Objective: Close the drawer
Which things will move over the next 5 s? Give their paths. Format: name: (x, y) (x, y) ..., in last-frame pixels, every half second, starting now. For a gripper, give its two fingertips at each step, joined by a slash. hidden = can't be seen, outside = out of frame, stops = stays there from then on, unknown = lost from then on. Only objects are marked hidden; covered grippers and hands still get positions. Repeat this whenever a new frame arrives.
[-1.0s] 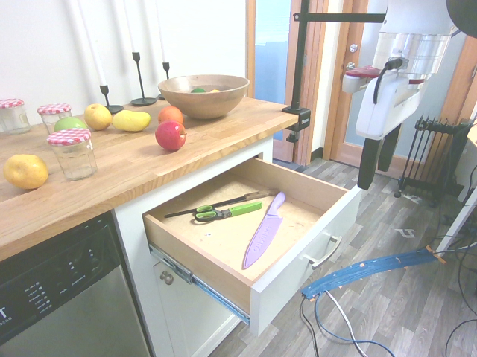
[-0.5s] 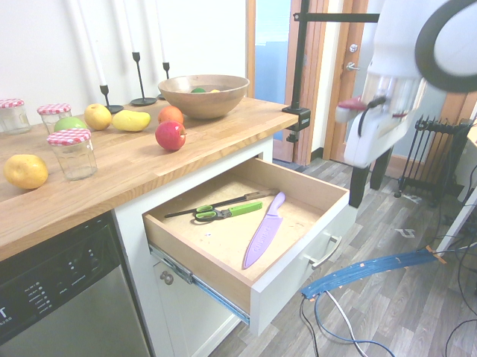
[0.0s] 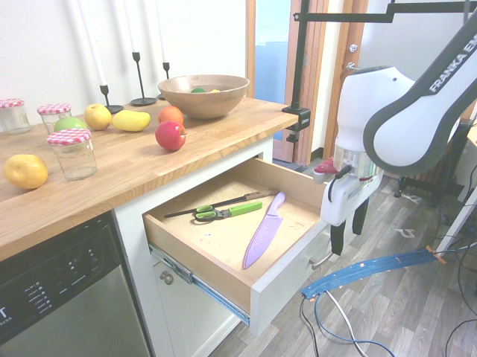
white wooden drawer with metal handle: (252, 232) (251, 232) (251, 231) (249, 230) (244, 227) (233, 221) (222, 214) (212, 209) (206, 206) (203, 203) (202, 202)
robot gripper: (337, 254)/(356, 234) (332, 264)/(351, 245) (328, 274)/(345, 256) (327, 269)/(339, 259) (322, 259)/(328, 256) (300, 248)/(304, 246) (274, 237)/(278, 235) (251, 227)/(254, 225) (232, 219)/(235, 217) (227, 212)/(230, 210) (243, 217)/(247, 216)

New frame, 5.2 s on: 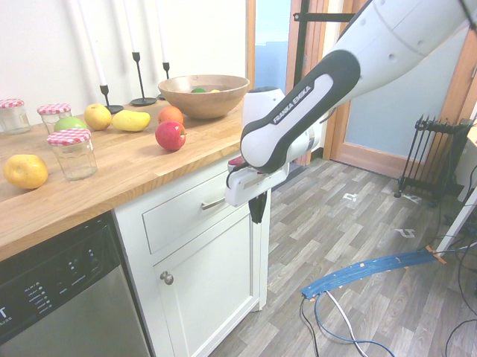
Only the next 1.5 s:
robot gripper: (256, 222)/(259, 222) (283, 214)/(291, 210) (311, 205)/(322, 198) (328, 199)/(341, 191)

